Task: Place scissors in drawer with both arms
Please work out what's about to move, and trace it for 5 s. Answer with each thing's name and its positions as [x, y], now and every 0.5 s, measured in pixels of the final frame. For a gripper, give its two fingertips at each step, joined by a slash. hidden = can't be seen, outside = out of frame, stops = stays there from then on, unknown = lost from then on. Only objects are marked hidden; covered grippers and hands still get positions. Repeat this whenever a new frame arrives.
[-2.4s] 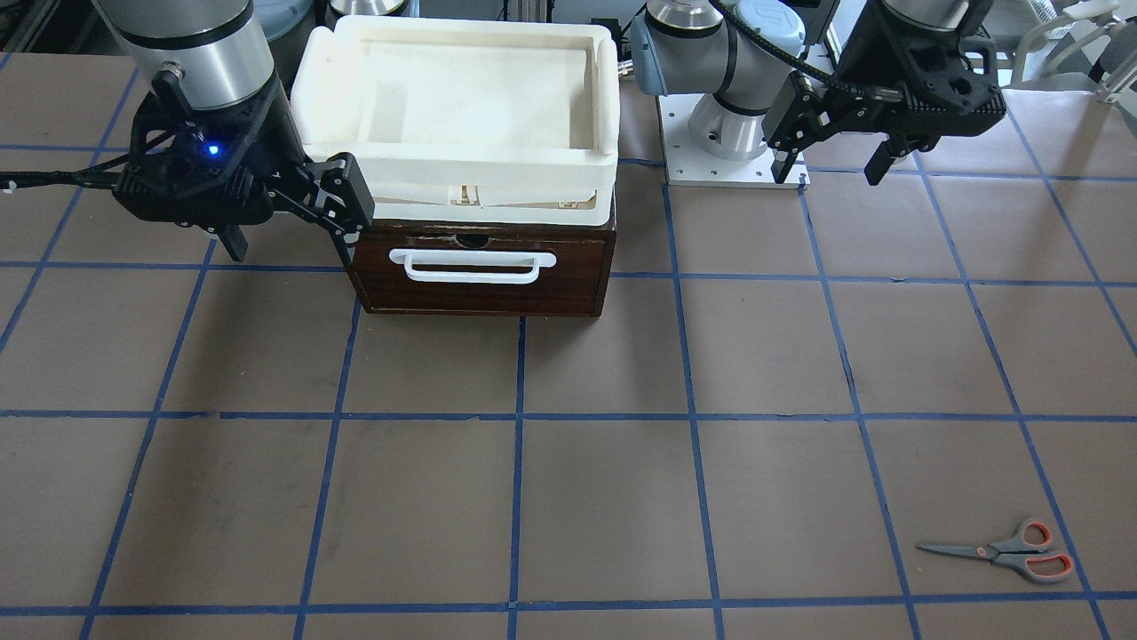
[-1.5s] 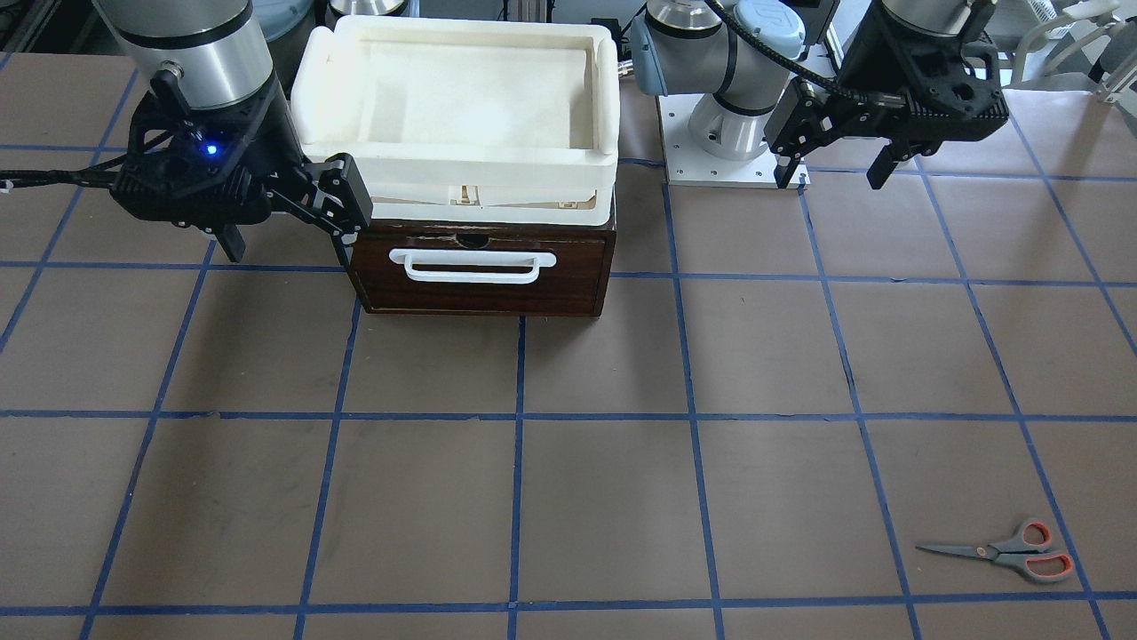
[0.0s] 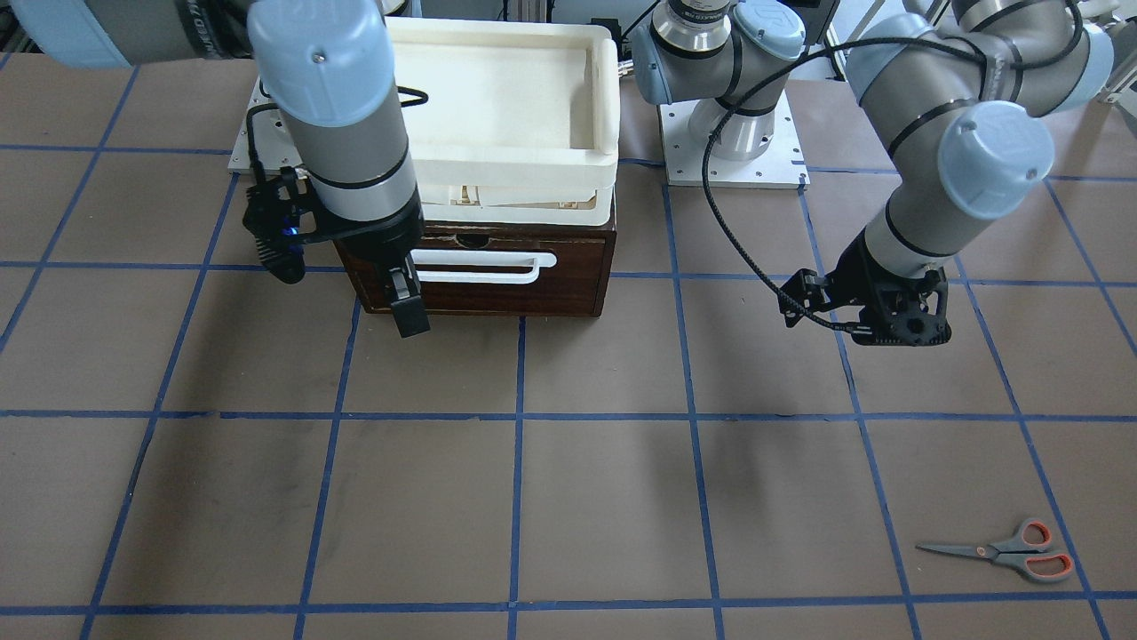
scissors with gray and orange handles: [1013, 553] [1013, 553] [1013, 553] [1013, 553] [1013, 553] [1013, 553] [1013, 553] [1013, 553] [1013, 550] [1007, 539] [1000, 527]
robot's left gripper: [857, 324]/[789, 323] [901, 416]/[833, 405] [969, 492]/[911, 442] [987, 557]/[950, 491] [992, 592]/[971, 525] [990, 579]/[973, 516] [1006, 569]/[986, 507] [1002, 561]/[980, 502] [996, 560]/[976, 506] [989, 550]/[978, 521] [989, 543]/[981, 520]
robot's right gripper: [412, 325]/[391, 255] [469, 339]/[457, 270] [477, 335]/[469, 266] [481, 325]/[474, 257] [480, 320]/[473, 253] [480, 322]/[473, 256] [481, 327]/[474, 261] [481, 331]/[474, 266] [483, 337]/[472, 272] [487, 356]/[465, 293] [487, 373]/[462, 309]

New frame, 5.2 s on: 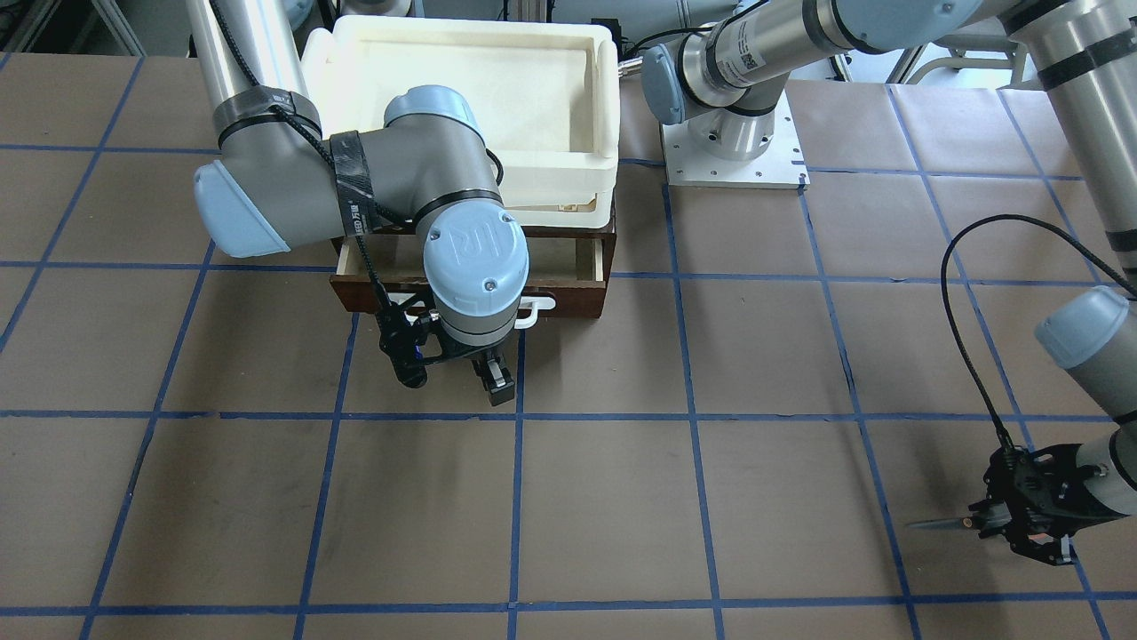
scissors with gray and orange handles: [998, 523] [929, 446] [862, 372] [797, 301] [732, 230] [722, 230] [720, 240] [716, 247] [712, 254] [709, 260] [707, 266]
wooden drawer with white handle: [476, 261] [475, 269] [474, 276] [472, 283] [471, 290] [470, 298] [468, 304] [467, 309] stops
robot's left gripper: [984, 535]/[975, 512] [949, 473]/[932, 452] [863, 363]/[839, 347] [775, 271]/[753, 253] [703, 237]/[690, 215] [695, 246]/[690, 223] [697, 256]/[693, 233] [693, 262]/[689, 238] [691, 268]/[687, 245] [689, 275]/[685, 252] [688, 280]/[684, 256]
robot's right gripper: [487, 377]/[463, 314] [492, 396]/[468, 332] [490, 408]/[464, 343] [486, 422]/[459, 357] [488, 432]/[459, 368] [487, 440]/[457, 377] [485, 450]/[454, 385] [487, 460]/[455, 395] [484, 467]/[452, 401] [484, 472]/[452, 407] [481, 459]/[447, 392]

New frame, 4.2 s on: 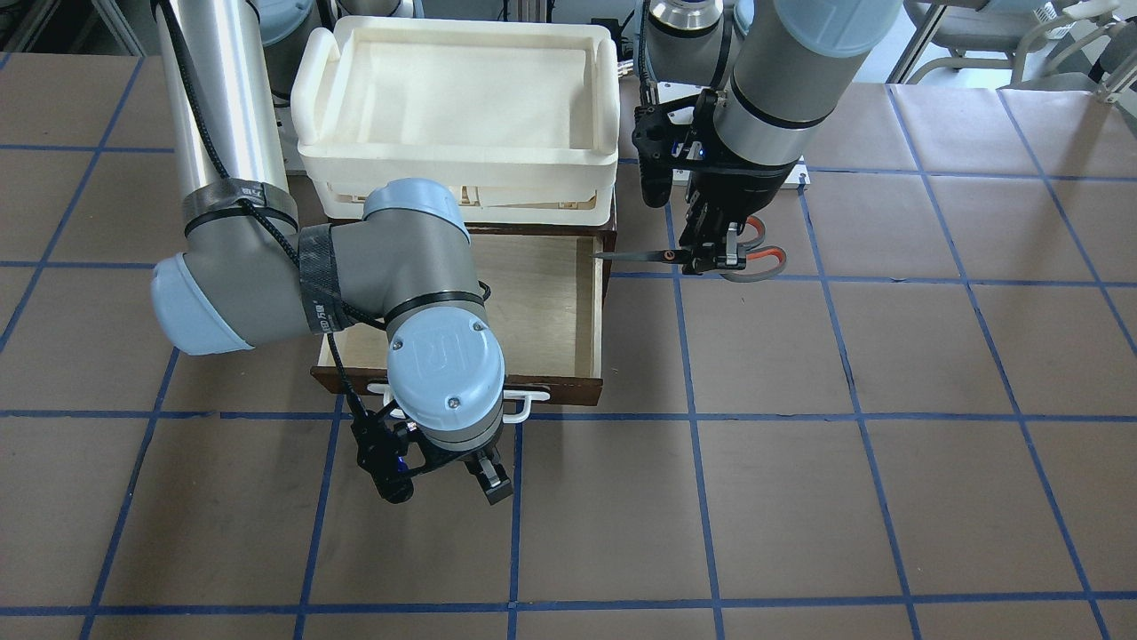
scissors with gray and orange handles: [711, 256] [709, 262] [698, 269] [660, 277] [590, 286] [520, 294] [480, 298] [482, 300] stops
robot's left gripper: [690, 271]/[687, 248] [689, 278]/[685, 255] [686, 281]/[683, 257] [639, 293]/[637, 269] [524, 316]/[525, 293] [468, 315]/[469, 293] [466, 308]/[468, 287] [470, 308]/[472, 273] [468, 316]/[473, 250] [470, 317]/[472, 249] [554, 290]/[518, 224]
robot's right gripper: [484, 470]/[452, 405] [484, 471]/[452, 406] [477, 447]/[437, 381] [396, 414]/[326, 365] [316, 368]/[225, 344] [313, 349]/[216, 338] [301, 359]/[199, 352] [307, 352]/[206, 345] [314, 329]/[215, 324] [321, 305]/[224, 299] [321, 299]/[224, 295]

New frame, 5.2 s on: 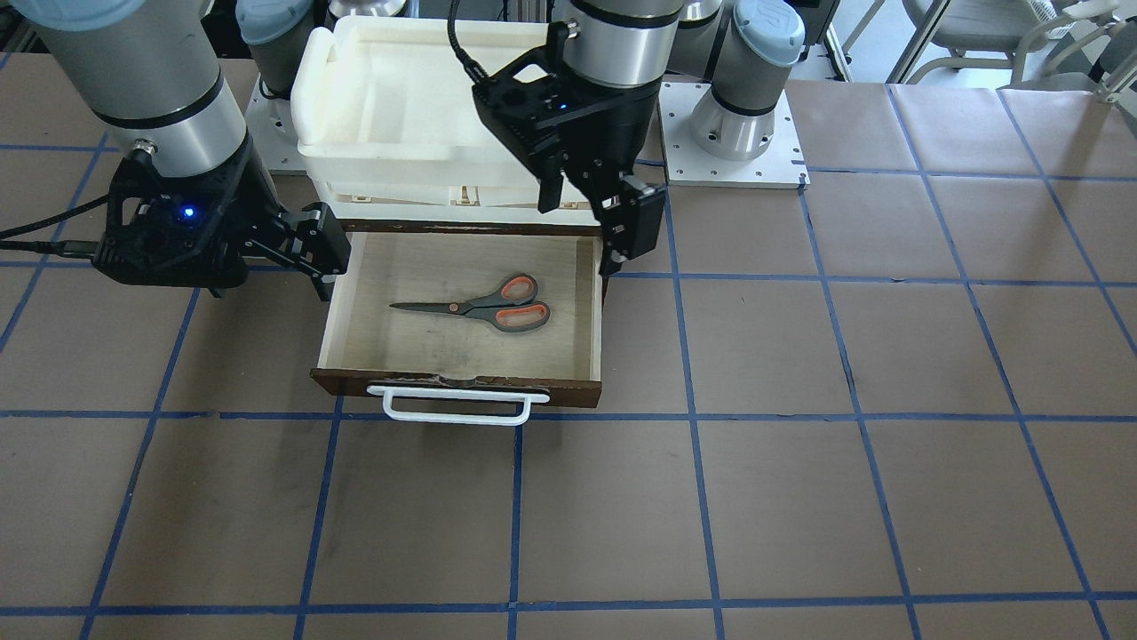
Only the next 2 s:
robot's left gripper: [607, 274]/[551, 216] [751, 252]/[655, 228] [814, 202]/[720, 197] [839, 184]/[749, 184] [841, 186]/[751, 188]

